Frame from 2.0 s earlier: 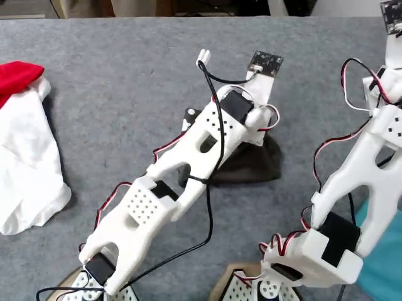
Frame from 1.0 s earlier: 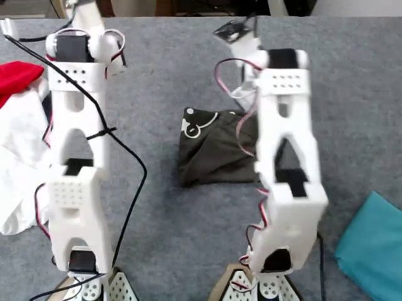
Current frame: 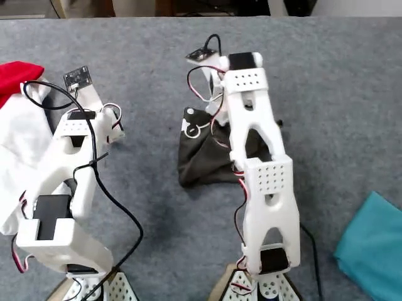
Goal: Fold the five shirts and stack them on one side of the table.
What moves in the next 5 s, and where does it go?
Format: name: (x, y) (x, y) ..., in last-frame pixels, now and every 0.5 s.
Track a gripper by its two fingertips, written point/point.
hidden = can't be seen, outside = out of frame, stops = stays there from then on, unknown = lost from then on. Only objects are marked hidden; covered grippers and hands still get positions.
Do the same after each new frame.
dark olive printed shirt: (229, 147) (229, 147) (229, 147) (230, 150) (233, 150) (232, 152) (232, 154) (232, 156) (232, 157) (232, 156) (229, 150)
right gripper: (224, 120)/(229, 118) (242, 120)/(247, 118) (260, 120)/(266, 118) (273, 162)/(278, 160) (282, 150)/(288, 148) (270, 151)/(276, 149) (271, 151)/(277, 149) (284, 137)/(290, 135) (275, 131)/(285, 126) (257, 127)/(269, 120) (258, 112)/(267, 108)

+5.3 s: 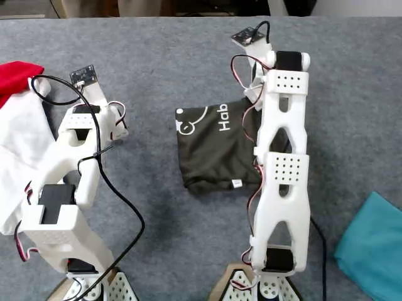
left gripper: (126, 132)/(115, 136) (152, 120)/(141, 123) (177, 123)/(166, 124) (191, 127)/(182, 127) (192, 126)/(183, 126) (193, 126)/(184, 126) (188, 134)/(180, 132) (188, 176)/(180, 174) (185, 183)/(176, 181) (180, 144)/(160, 146) (187, 134)/(164, 135)
right gripper: (259, 103)/(265, 101) (265, 93)/(278, 88) (267, 133)/(280, 127) (268, 159)/(281, 152) (270, 144)/(283, 139) (272, 130)/(286, 125) (269, 120)/(284, 115) (264, 125)/(280, 120) (265, 123)/(280, 118) (269, 126)/(284, 122) (265, 134)/(276, 132)

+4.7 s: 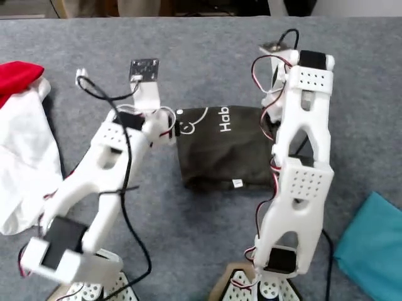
dark olive printed shirt: (229, 149) (228, 148) (228, 147) (227, 147) (231, 124) (254, 122) (315, 140) (368, 190) (391, 236) (391, 242) (389, 244)
left gripper: (178, 129)/(153, 132) (193, 138)/(171, 137) (188, 140)/(180, 139) (193, 129)/(187, 129) (200, 97)/(193, 97) (224, 108)/(217, 108) (280, 134)/(273, 133) (333, 181)/(327, 179) (360, 218)/(354, 214) (362, 220)/(350, 213) (361, 214)/(342, 205)
right gripper: (270, 127)/(286, 124) (262, 139)/(269, 137) (262, 140)/(269, 138) (262, 138)/(269, 136) (265, 123)/(271, 120) (289, 119)/(295, 117) (359, 155)/(362, 156) (401, 219)/(401, 224) (401, 268)/(401, 275) (401, 269)/(401, 280) (401, 267)/(401, 280)

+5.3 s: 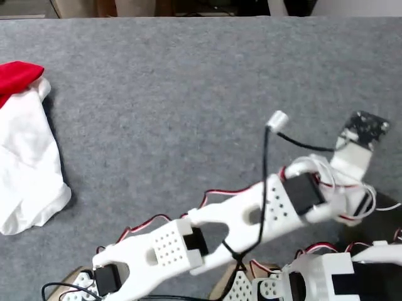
white printed shirt: (25, 162) (25, 162) (25, 162) (26, 161) (30, 158) (47, 146) (63, 149) (66, 153) (66, 154) (82, 146) (136, 152)
left gripper: (361, 210)/(338, 199) (267, 125)/(246, 121) (89, 95)/(69, 102) (47, 143)/(34, 150) (23, 174)/(15, 180) (76, 138)/(67, 142) (196, 172)/(174, 162) (136, 153)/(112, 154) (93, 165)/(80, 169) (102, 157)/(94, 159) (171, 166)/(162, 165)
right gripper: (401, 267)/(401, 280) (401, 232)/(401, 245) (366, 189)/(381, 191) (343, 182)/(360, 179) (324, 176)/(342, 169) (325, 174)/(343, 167) (326, 173)/(344, 166) (298, 173)/(315, 165) (277, 171)/(294, 162) (274, 171)/(291, 161) (300, 178)/(317, 171)

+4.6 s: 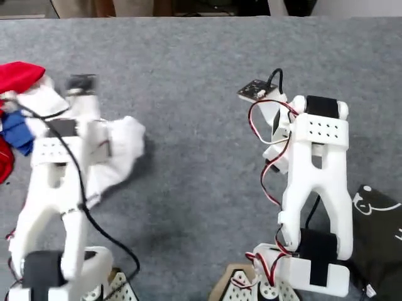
white printed shirt: (87, 144) (149, 154) (174, 161) (173, 162) (173, 162) (173, 162) (173, 162) (173, 161) (172, 161) (178, 152) (185, 141)
left gripper: (106, 154)/(99, 155) (187, 169)/(178, 167) (205, 155)/(180, 151) (117, 145)/(86, 149) (48, 168)/(17, 180) (46, 183)/(20, 198) (45, 182)/(20, 198) (45, 182)/(20, 198) (45, 182)/(21, 198) (50, 174)/(25, 189) (55, 164)/(30, 178)
right gripper: (274, 171)/(291, 161) (306, 180)/(324, 174) (304, 185)/(322, 178) (252, 203)/(264, 190) (199, 229)/(202, 210) (190, 226)/(192, 207) (192, 220)/(195, 203) (195, 213)/(197, 202) (197, 207)/(199, 200) (207, 170)/(210, 165) (219, 125)/(224, 121)

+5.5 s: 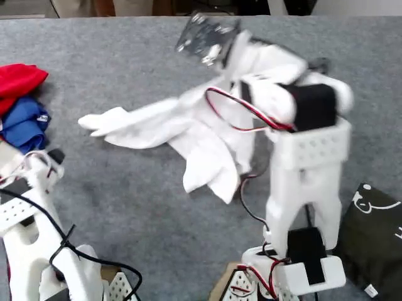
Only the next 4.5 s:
white printed shirt: (192, 130) (197, 135) (203, 139) (206, 141) (206, 141) (207, 142) (210, 137) (212, 136) (211, 140) (210, 143)
left gripper: (61, 154)/(35, 166) (101, 154)/(74, 161) (141, 154)/(114, 156) (165, 154)/(141, 153) (162, 150)/(147, 150) (160, 147)/(153, 148) (156, 123)/(150, 124) (136, 104)/(130, 107) (91, 94)/(83, 97) (45, 84)/(36, 88)
right gripper: (231, 80)/(237, 77) (242, 80)/(248, 77) (252, 79)/(258, 76) (258, 79)/(264, 76) (258, 79)/(264, 76) (258, 79)/(264, 76) (261, 70)/(267, 67) (286, 62)/(291, 60) (344, 56)/(347, 56) (401, 50)/(401, 53)

